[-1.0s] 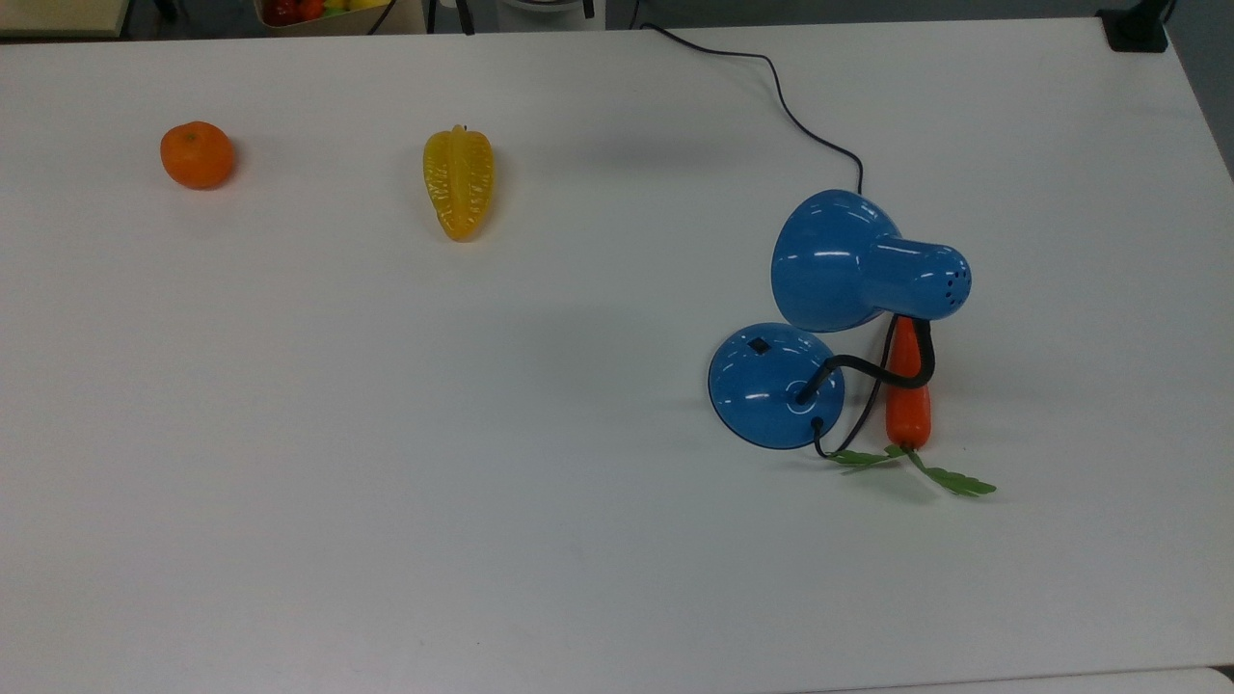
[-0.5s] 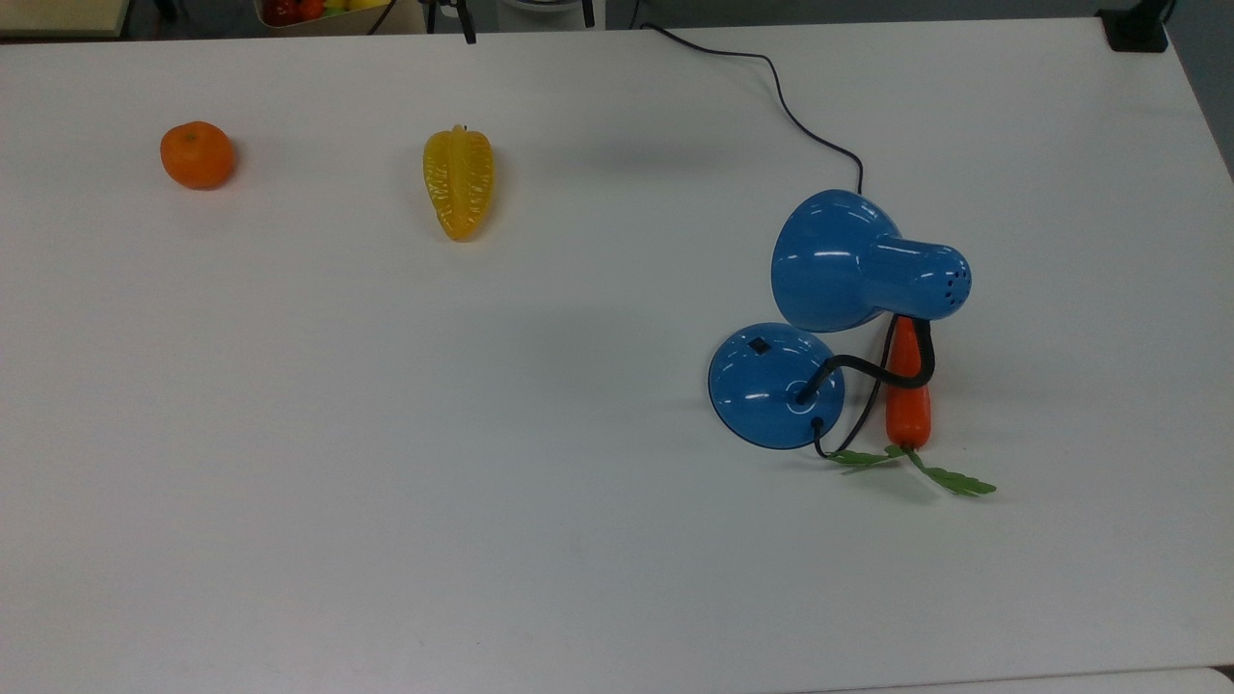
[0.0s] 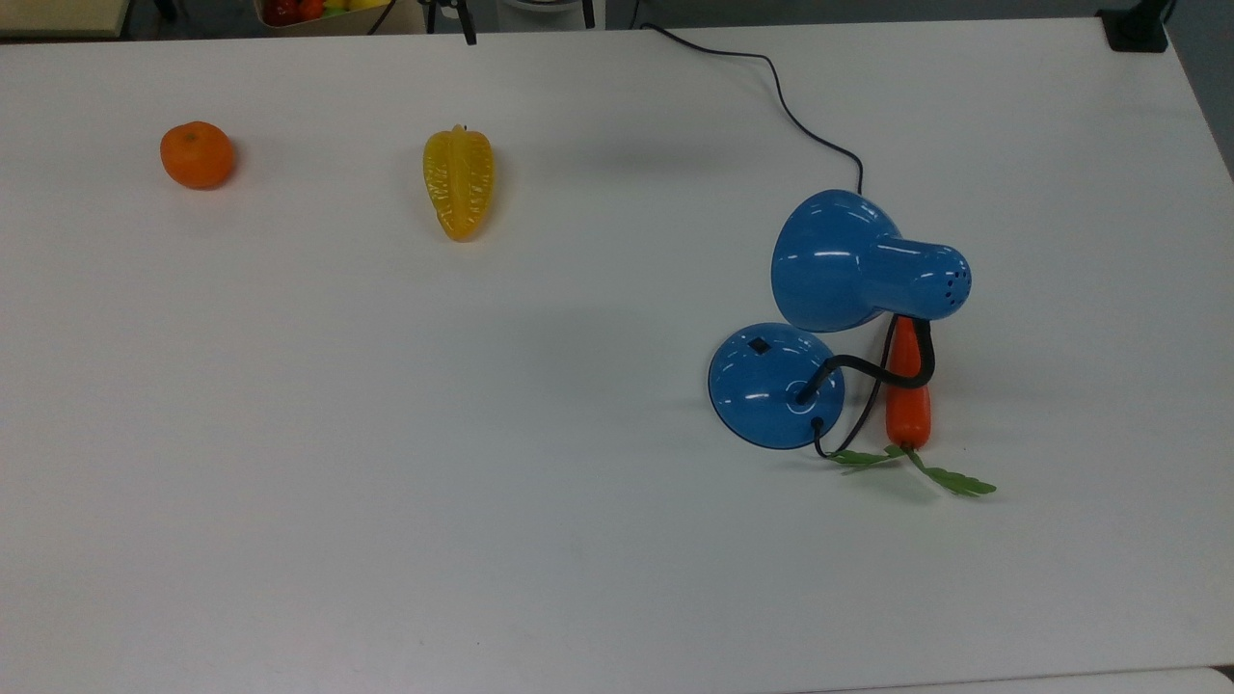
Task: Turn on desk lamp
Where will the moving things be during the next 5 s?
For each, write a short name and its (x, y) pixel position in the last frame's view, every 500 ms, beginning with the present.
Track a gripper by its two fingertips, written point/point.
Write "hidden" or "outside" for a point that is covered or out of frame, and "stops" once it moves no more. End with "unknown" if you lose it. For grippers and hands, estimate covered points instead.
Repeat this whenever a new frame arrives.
gripper: (480, 38)/(585, 25) (500, 46)/(567, 38) (541, 65)/(542, 65) (546, 71)/(547, 71) (600, 137)/(601, 137) (669, 194)/(670, 194) (718, 247)/(718, 247) (746, 295)/(746, 295) (749, 326)/(750, 326) (757, 348)/(757, 348) (765, 352)/(766, 352)

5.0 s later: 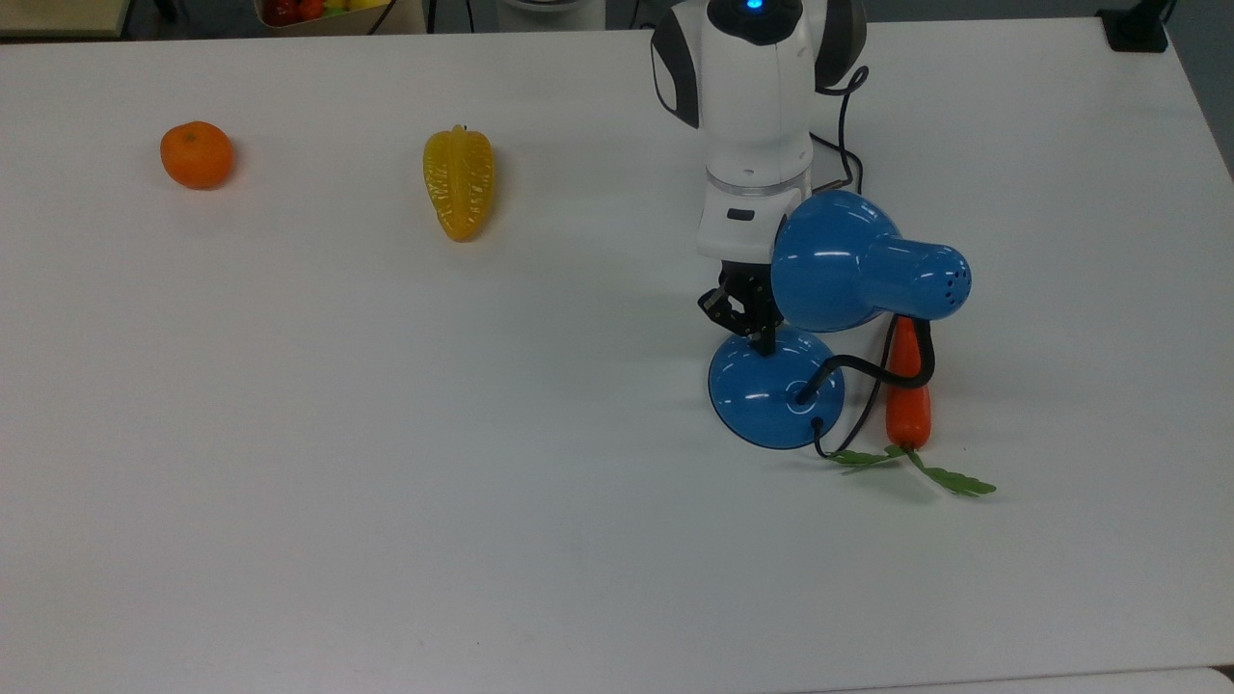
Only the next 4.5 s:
gripper: (765, 352)/(766, 352) (766, 352)/(766, 352) (766, 353)/(767, 353) (766, 354)/(767, 354) (764, 351)/(765, 351) (736, 293)/(737, 292) (666, 208)/(716, 193) (592, 93)/(688, 81) (510, 11)/(612, 12) (453, 20)/(558, 14)

